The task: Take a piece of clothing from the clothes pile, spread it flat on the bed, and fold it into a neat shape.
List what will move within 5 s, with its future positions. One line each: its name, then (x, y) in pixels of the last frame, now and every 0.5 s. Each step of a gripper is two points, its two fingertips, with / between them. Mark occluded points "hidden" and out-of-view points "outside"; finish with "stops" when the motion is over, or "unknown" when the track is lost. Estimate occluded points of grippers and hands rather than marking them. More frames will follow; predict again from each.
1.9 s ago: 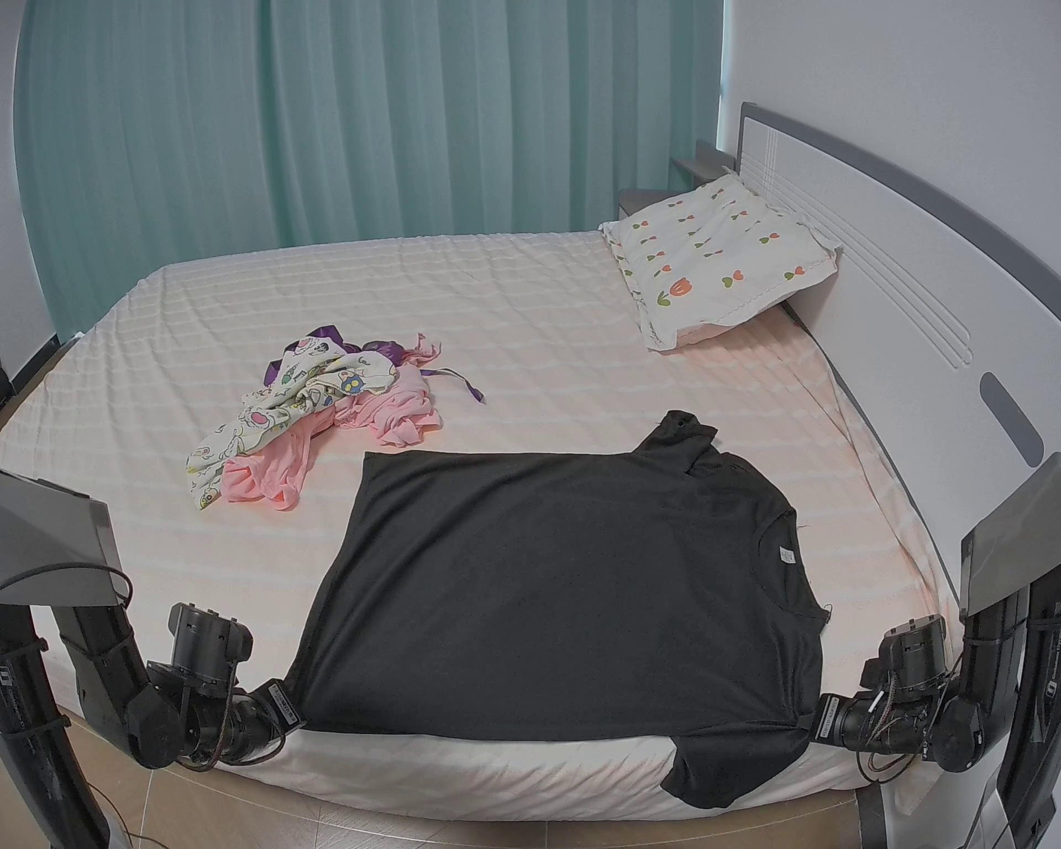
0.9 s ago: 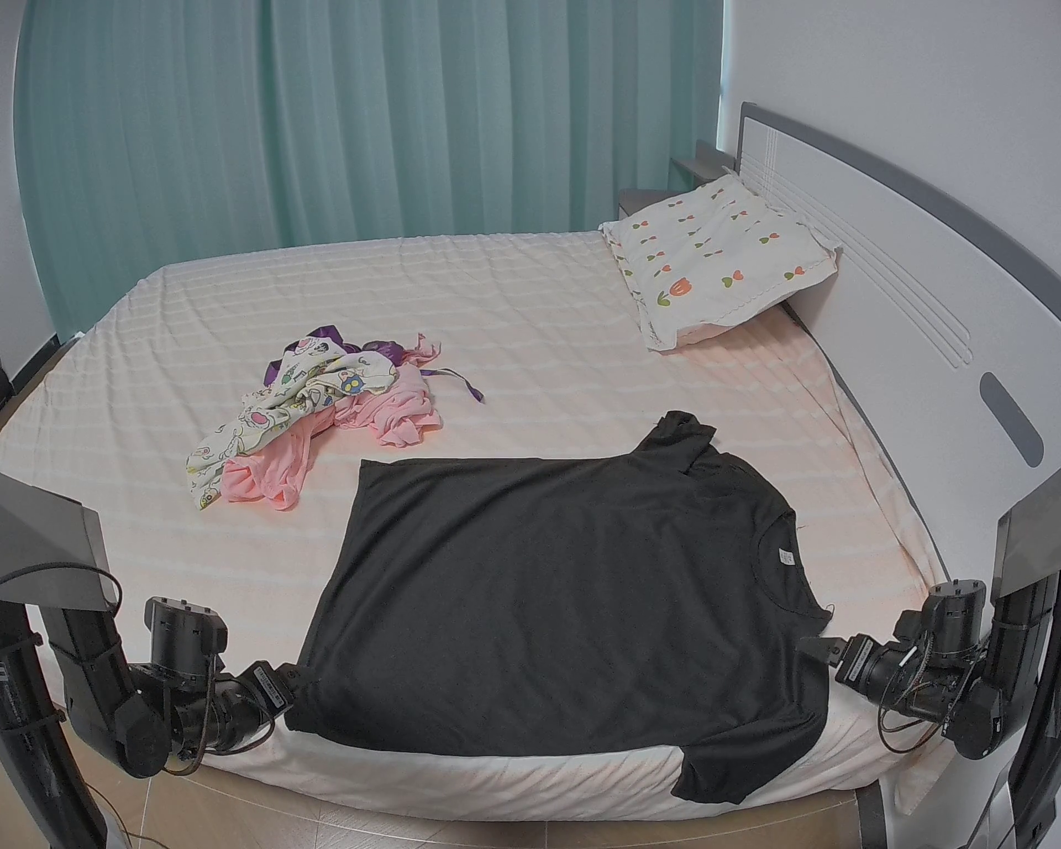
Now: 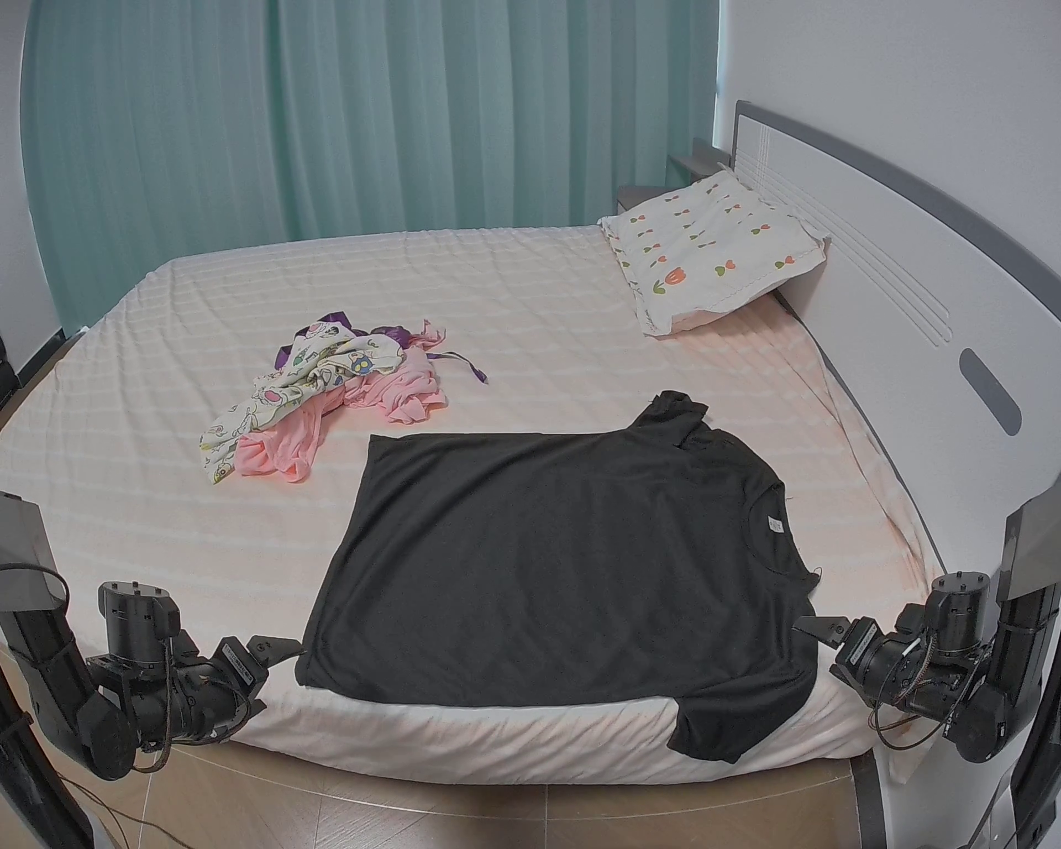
black T-shirt: (579, 574) (579, 554) (579, 552) (579, 552) (582, 549) (585, 544) (584, 541) (584, 541) (584, 541) (581, 537) (578, 533)
robot's left gripper: (264, 703)/(302, 649) (281, 693)/(311, 632) (311, 671)/(345, 615) (316, 663)/(351, 609) (327, 625)/(329, 622) (300, 598)/(302, 594) (288, 584)/(289, 580) stops
robot's right gripper: (799, 623)/(833, 666) (784, 628)/(817, 674) (782, 630)/(816, 676) (781, 632)/(815, 677) (780, 641)/(817, 684) (779, 603)/(818, 640) (770, 589)/(809, 624) (762, 593)/(802, 627) (771, 602)/(786, 615) (769, 567)/(771, 568) (756, 526)/(759, 528)

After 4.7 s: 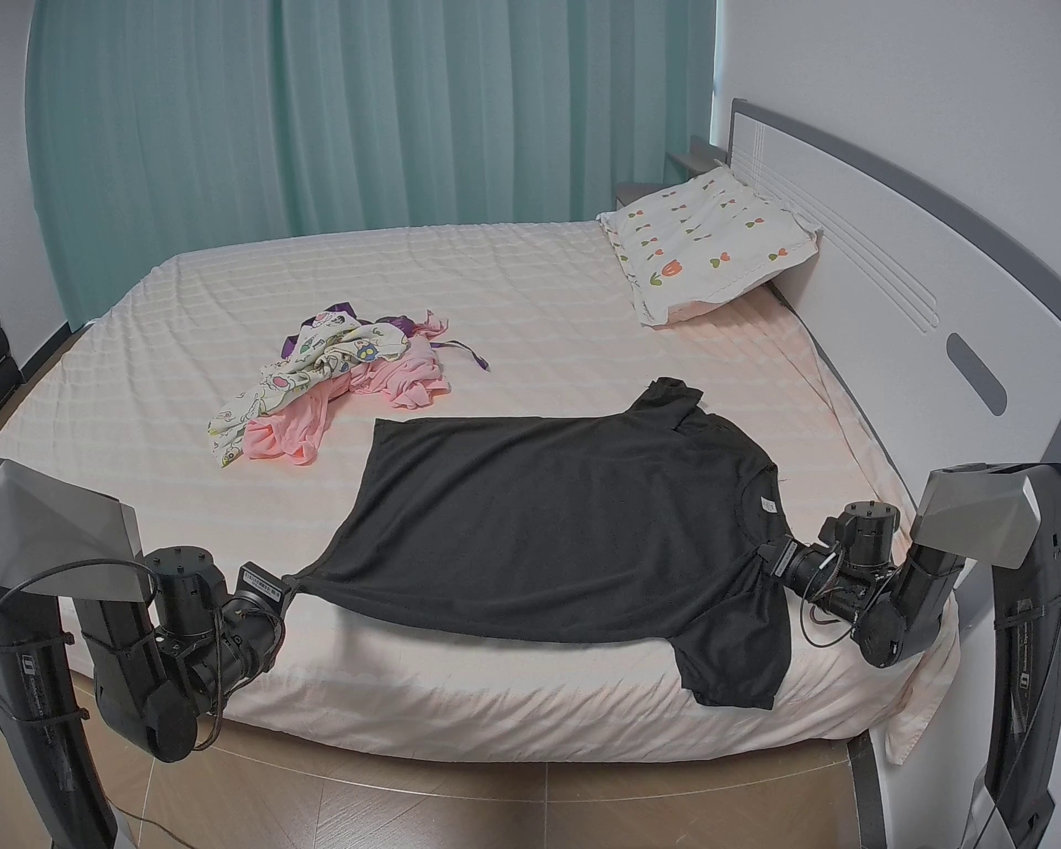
black T-shirt: (579, 534) (578, 532) (577, 529) (577, 528) (577, 529) (577, 529) (577, 529) (579, 534) (581, 541) (581, 550) (580, 559)
robot's left gripper: (296, 587)/(297, 583) (291, 591)/(292, 587) (298, 597)/(299, 593) (296, 598)/(297, 595) (298, 600)/(299, 596) (299, 599)/(300, 595) (301, 600)/(302, 596) (298, 599)/(299, 595) (290, 597)/(291, 593) (284, 617)/(286, 614) (287, 646)/(289, 643)
robot's right gripper: (763, 548)/(766, 549) (737, 523)/(767, 539) (783, 538)/(826, 568) (792, 608)/(836, 639) (753, 662)/(799, 690) (727, 649)/(773, 675) (738, 664)/(759, 675) (773, 681)/(776, 683) (782, 695)/(785, 696) (787, 723)/(790, 723) (792, 744)/(795, 744)

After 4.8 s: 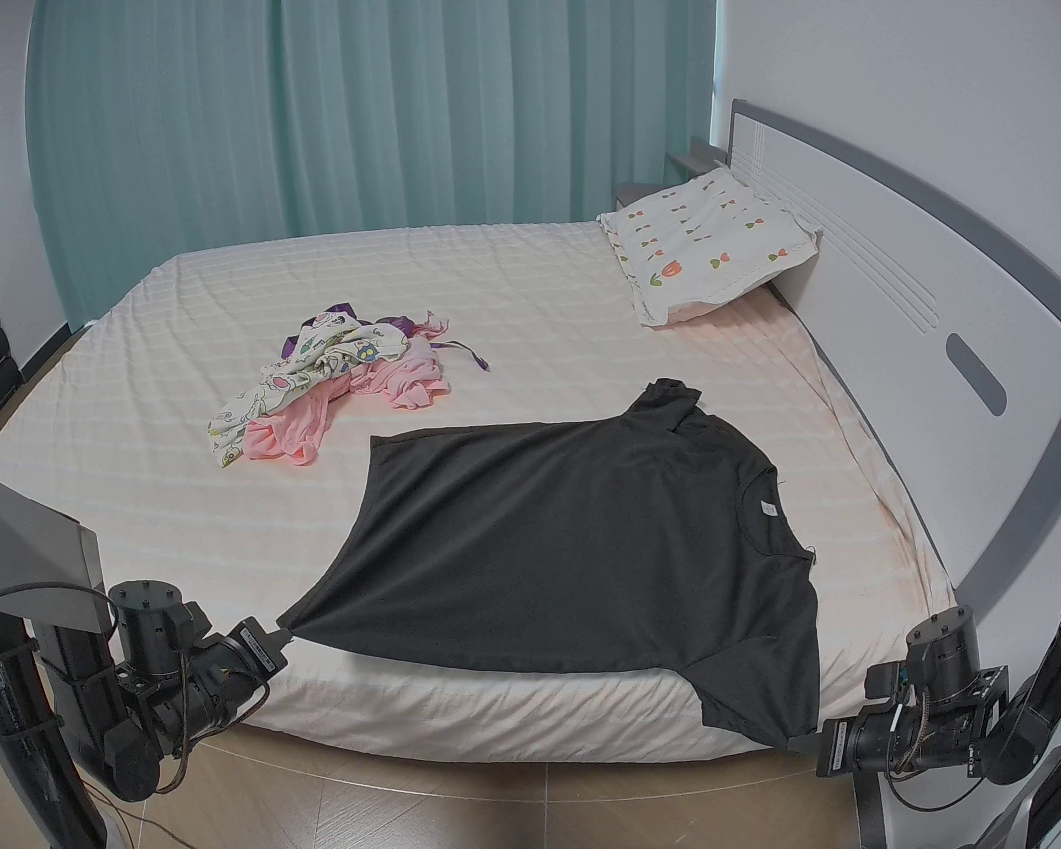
black T-shirt: (580, 556) (580, 564) (579, 550) (588, 513) (577, 531) (574, 537) (590, 519) stops
robot's left gripper: (286, 636)/(289, 634) (287, 675)/(290, 673) (280, 622)/(283, 620) (270, 579)/(272, 576) (283, 655)/(286, 653) (282, 681)/(285, 679) (292, 595)/(295, 592) (305, 540)/(308, 537) (330, 523)/(332, 520) (310, 552)/(351, 499) (283, 569)/(320, 510)
robot's right gripper: (792, 739)/(795, 739) (794, 734)/(797, 734) (809, 632)/(812, 633) (840, 520)/(843, 521) (846, 557)/(849, 558) (854, 572)/(856, 573) (833, 484)/(836, 486) (794, 443)/(797, 445) (772, 434)/(775, 435) (764, 455)/(767, 456) (782, 516)/(786, 518)

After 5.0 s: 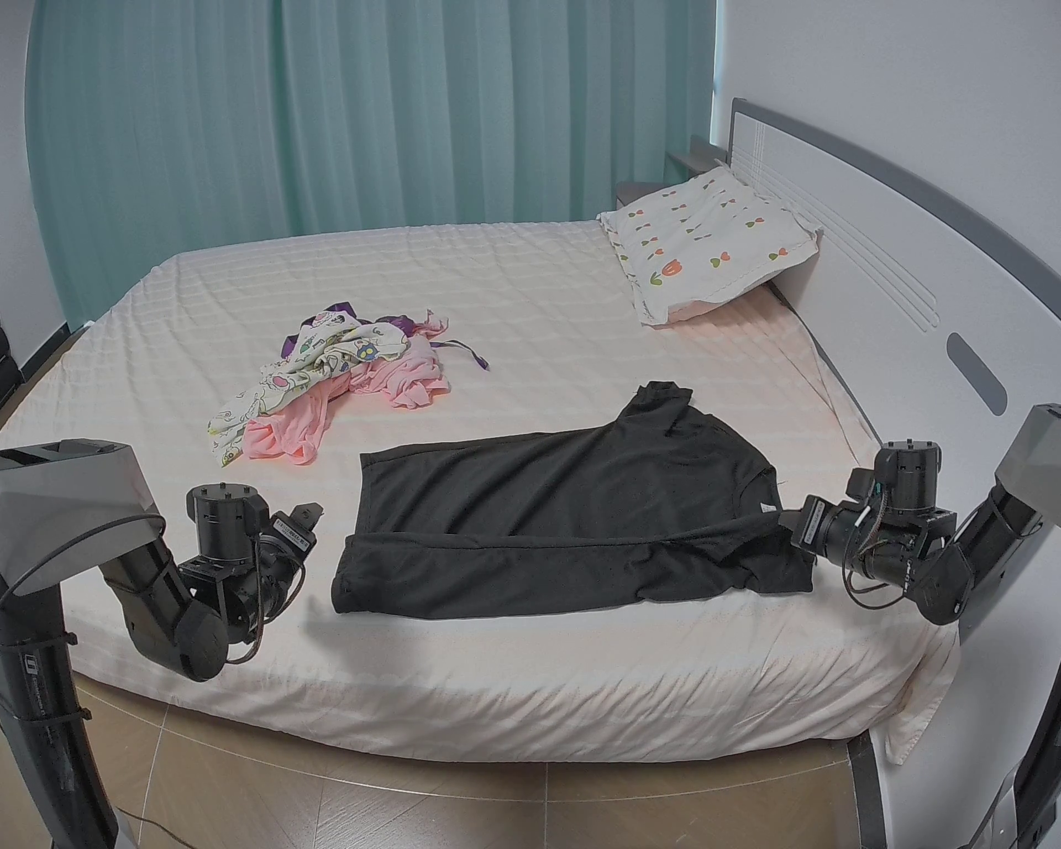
black T-shirt: (587, 521) (588, 537) (589, 553) (591, 570) (594, 587) stops
robot's left gripper: (283, 569)/(320, 510) (286, 593)/(321, 529) (292, 597)/(325, 532) (291, 598)/(319, 532) (292, 605)/(332, 557) (317, 630)/(365, 598) (314, 628)/(365, 601) (319, 628)/(366, 603) (338, 589)/(340, 586) (330, 588)/(332, 585) (329, 593)/(331, 590)
robot's right gripper: (782, 516)/(786, 518) (780, 539)/(829, 573) (792, 533)/(836, 575) (790, 540)/(834, 581) (786, 555)/(832, 593) (785, 559)/(830, 596) (785, 560)/(830, 597) (783, 564)/(828, 601) (784, 561)/(832, 594) (783, 558)/(830, 578) (774, 582)/(819, 597)

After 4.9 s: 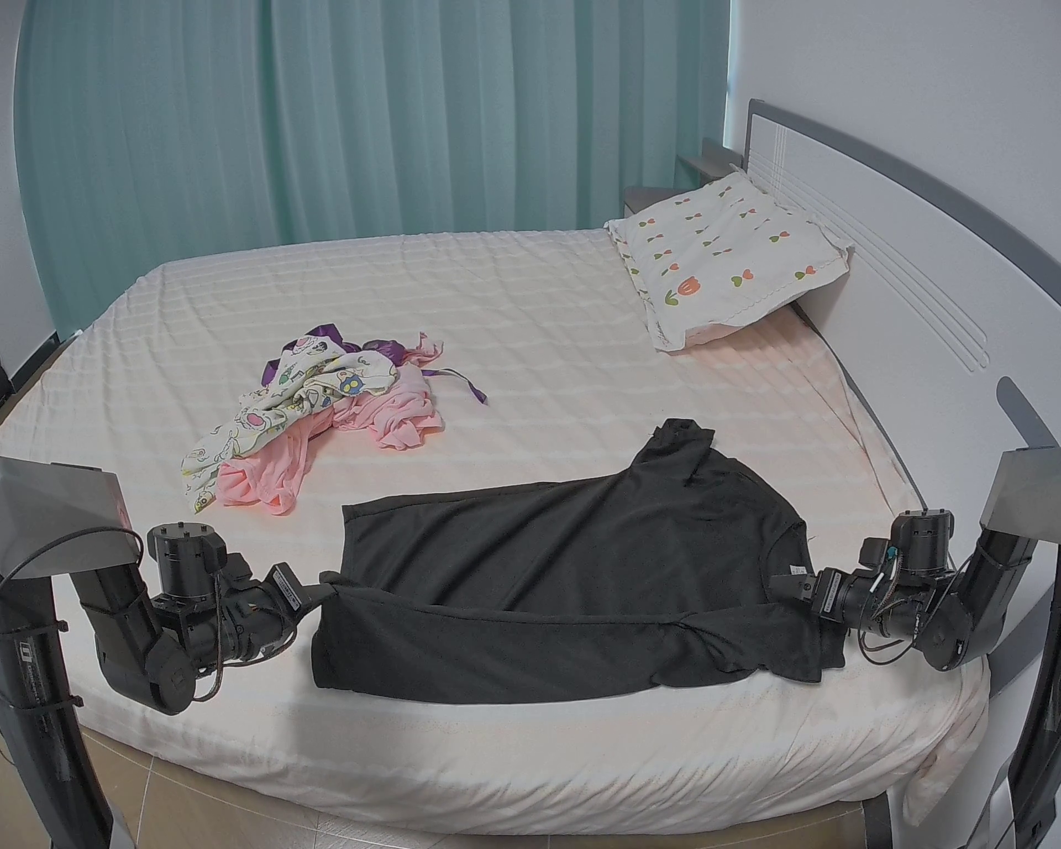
robot's left gripper: (329, 592)/(332, 589) (329, 594)/(331, 591) (318, 599)/(320, 596) (310, 597)/(312, 595) (299, 596)/(301, 594) (290, 606)/(291, 603) (294, 614)/(295, 612) (298, 610)/(299, 608) (311, 606)/(313, 603) (318, 605)/(320, 602) (323, 607)/(326, 604)
robot's right gripper: (774, 579)/(821, 595) (800, 587)/(803, 588) (812, 550)/(815, 552) (821, 539)/(823, 540) (845, 540)/(847, 541) (851, 555)/(852, 555) (848, 560)/(849, 560) (828, 550)/(830, 551) (811, 544)/(814, 544) stops

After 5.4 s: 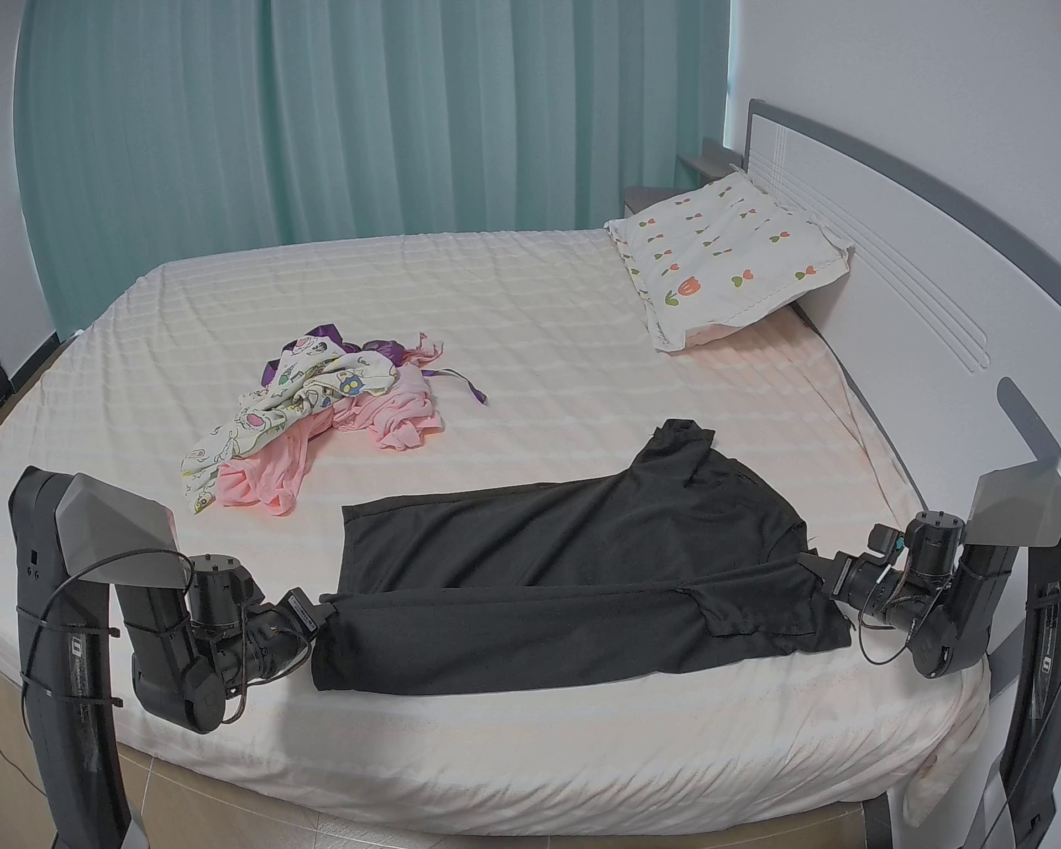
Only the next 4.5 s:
black T-shirt: (590, 579) (590, 579) (590, 579) (590, 579) (590, 579) (590, 579) (590, 579) (590, 570) (589, 554) (589, 549)
robot's left gripper: (329, 610)/(332, 608) (330, 616)/(333, 613) (325, 623)/(341, 608) (302, 625)/(337, 581) (292, 590)/(302, 528) (285, 576)/(287, 510) (286, 575)/(289, 510) (287, 577)/(291, 513) (288, 583)/(296, 521) (289, 583)/(296, 522)
robot's right gripper: (804, 555)/(806, 556) (799, 559)/(801, 559) (795, 558)/(803, 561) (807, 509)/(841, 535) (804, 505)/(834, 553) (752, 557)/(785, 615) (751, 572)/(787, 628) (744, 582)/(781, 639) (739, 572)/(775, 630) (733, 551)/(766, 609)

